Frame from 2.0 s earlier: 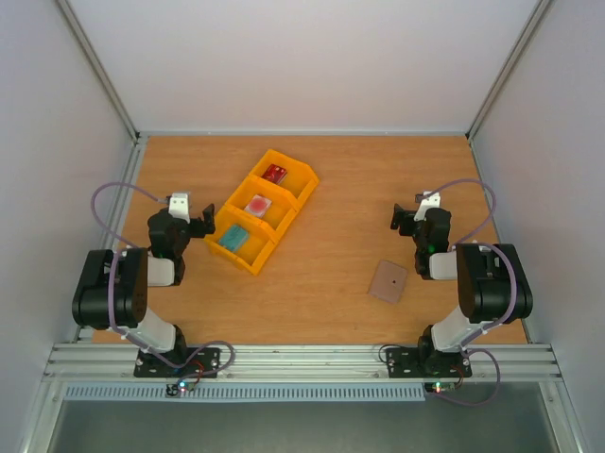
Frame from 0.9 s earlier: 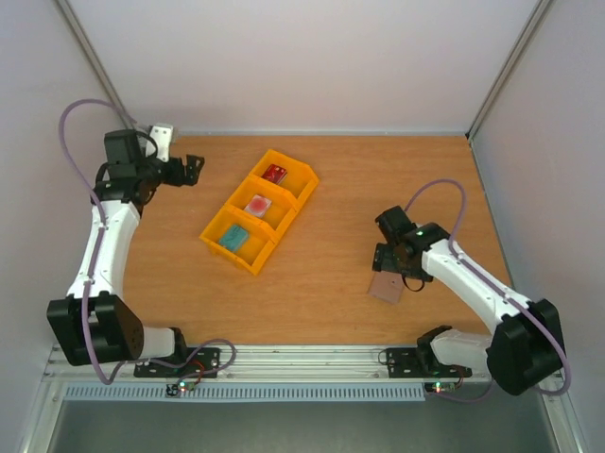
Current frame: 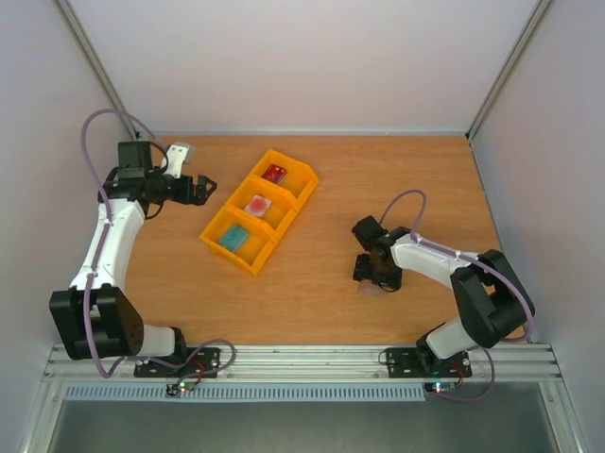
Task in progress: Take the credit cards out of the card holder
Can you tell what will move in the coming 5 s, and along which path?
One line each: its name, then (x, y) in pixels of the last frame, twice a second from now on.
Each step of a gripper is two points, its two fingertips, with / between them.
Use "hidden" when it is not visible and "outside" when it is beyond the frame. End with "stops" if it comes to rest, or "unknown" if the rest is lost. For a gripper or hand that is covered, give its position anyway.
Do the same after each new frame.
pink card holder: (374, 276) (360, 254) (287, 207) (269, 200) (264, 213) (254, 229) (255, 246) (255, 251) (258, 241) (252, 227) (242, 213)
robot's left gripper: (186, 178)/(216, 186) (201, 179)/(228, 189) (249, 178)/(264, 192) (259, 190)/(272, 200) (264, 202)/(266, 204) (247, 220)/(249, 224) (248, 235)/(249, 241) (253, 242)/(252, 247) (245, 224)/(252, 267) (253, 234)/(252, 244) (240, 213)/(242, 215)
robot's right gripper: (361, 282)/(388, 278) (347, 261)/(371, 255) (275, 218)/(294, 196) (258, 220)/(275, 197) (264, 236)/(288, 198) (287, 261)/(293, 215) (269, 281)/(258, 233) (261, 268)/(260, 262) (271, 252)/(270, 244) (257, 256)/(256, 247) (280, 210)/(294, 187)

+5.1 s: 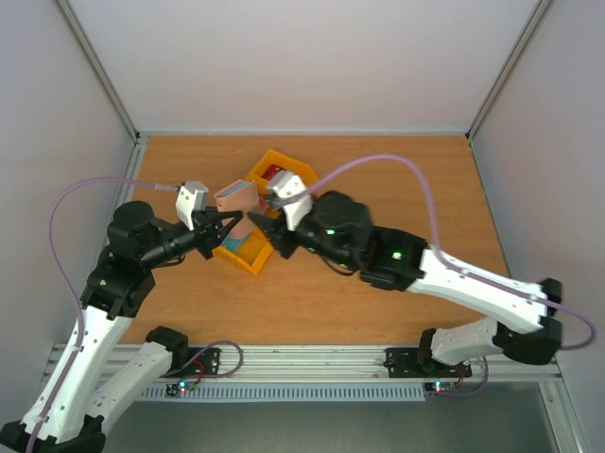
pink card holder: (239, 209) (238, 210) (239, 210) (239, 211) (239, 211) (243, 214) (250, 219) (255, 224) (259, 238) (262, 249) (266, 248)
robot's left gripper: (237, 210)/(239, 213) (238, 212)/(240, 214) (237, 211)/(240, 213) (236, 211)/(239, 213) (236, 212)/(239, 214) (235, 211)/(239, 213) (247, 218)/(249, 221) (250, 223)/(252, 226) (258, 241)/(258, 245) (258, 249)/(258, 254) (255, 261)/(254, 266)
robot's right gripper: (254, 214)/(266, 193) (245, 207)/(254, 195) (245, 212)/(257, 195) (244, 212)/(256, 194) (245, 214)/(257, 197) (253, 208)/(254, 206) (294, 205)/(297, 200) (287, 247)/(301, 201) (288, 243)/(293, 211) (285, 253)/(284, 227) (277, 269)/(272, 244)

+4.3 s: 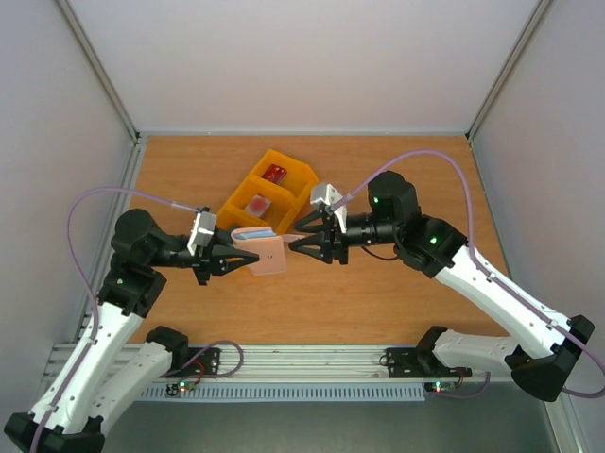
pink card holder: (261, 250) (265, 248) (268, 247) (272, 245) (277, 245) (279, 253) (277, 252) (261, 258) (252, 254) (258, 251) (269, 254)
robot's left gripper: (258, 250)/(257, 255) (256, 257)/(256, 262) (258, 262)/(257, 267) (265, 236)/(272, 255) (264, 233)/(272, 253) (268, 245)/(268, 247) (260, 242)/(261, 244) (251, 249)/(253, 251) (251, 247)/(253, 249) (253, 242)/(255, 244) (257, 246)/(258, 248)
robot's right gripper: (292, 247)/(293, 224) (279, 265)/(275, 235) (278, 269)/(278, 267) (285, 252)/(286, 251) (281, 245)/(282, 243) (279, 256)/(279, 254) (299, 250)/(310, 218) (260, 264)/(276, 223) (252, 265)/(270, 227) (256, 257)/(269, 230) (271, 247)/(274, 237)

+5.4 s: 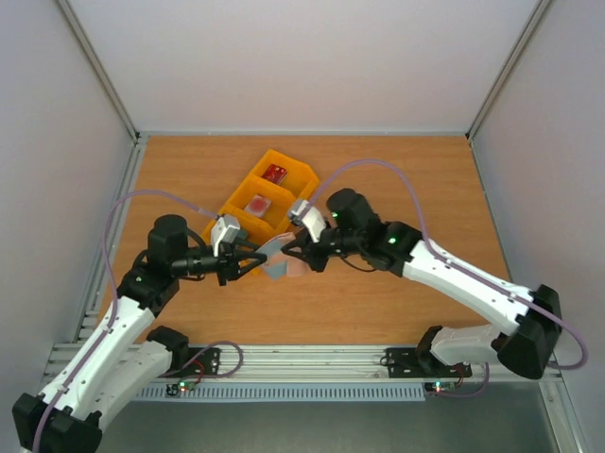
pink card holder: (283, 256) (287, 252) (278, 251) (266, 249) (262, 251) (267, 254) (271, 255) (291, 228) (305, 219) (279, 225) (259, 227)
robot's left gripper: (262, 249)/(266, 258) (261, 239)/(263, 263) (262, 239)/(264, 259) (265, 246)/(265, 247) (238, 235)/(239, 236) (256, 250)/(256, 251) (262, 252)/(263, 253) (256, 239)/(269, 260) (244, 232)/(266, 257) (255, 239)/(275, 257) (254, 233)/(273, 247)
robot's right gripper: (284, 248)/(285, 245) (298, 246)/(298, 241) (288, 244)/(288, 240) (280, 248)/(278, 228) (293, 239)/(307, 206) (301, 260)/(313, 217) (286, 271)/(297, 237) (292, 244)/(295, 238) (333, 222)/(336, 217) (291, 229)/(295, 225) (264, 231)/(267, 226)

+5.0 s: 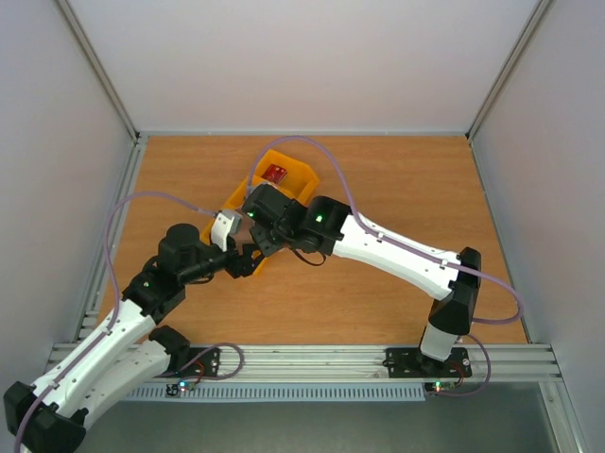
pink card holder: (258, 226) (263, 225) (274, 231) (281, 237) (274, 239) (266, 241) (264, 243) (262, 245) (260, 247) (255, 248) (250, 247)
robot's left gripper: (254, 234)/(271, 246) (253, 242)/(258, 245) (261, 249)/(262, 249) (243, 231)/(259, 245) (266, 240)/(272, 253) (261, 244)/(267, 249) (268, 251)/(271, 259) (267, 253)/(269, 267) (265, 250)/(267, 267) (265, 259)/(265, 273) (260, 249)/(262, 270)
robot's right gripper: (263, 231)/(267, 226) (271, 235)/(274, 230) (288, 249)/(291, 243) (303, 235)/(306, 230) (296, 229)/(300, 224) (278, 248)/(281, 243) (276, 258)/(277, 252) (276, 263)/(277, 257) (273, 261)/(273, 254) (273, 270)/(273, 263) (268, 263)/(268, 256)

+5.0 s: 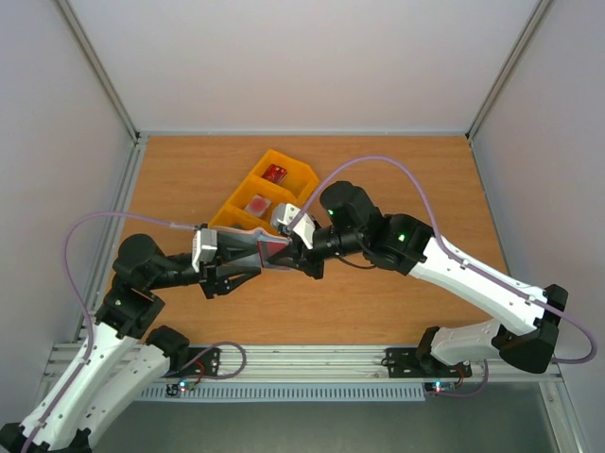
pink card holder: (250, 247) (255, 247) (264, 255) (268, 261) (268, 264) (268, 256) (276, 236) (260, 237) (257, 244) (257, 249) (254, 244)
robot's left gripper: (260, 249)/(262, 270) (259, 240)/(262, 255) (257, 241)/(265, 270) (253, 235)/(265, 271) (262, 270)/(262, 272) (262, 267)/(262, 269) (238, 229)/(256, 250) (261, 245)/(267, 259) (259, 248)/(265, 259) (260, 250)/(265, 265) (260, 251)/(263, 258)
robot's right gripper: (268, 263)/(268, 256) (264, 254)/(265, 248) (285, 262)/(285, 256) (285, 272)/(285, 266) (293, 284)/(288, 260) (291, 268)/(290, 264) (301, 244)/(303, 239) (283, 247)/(286, 243) (274, 260)/(276, 254) (277, 268)/(277, 262) (274, 266)/(275, 260)

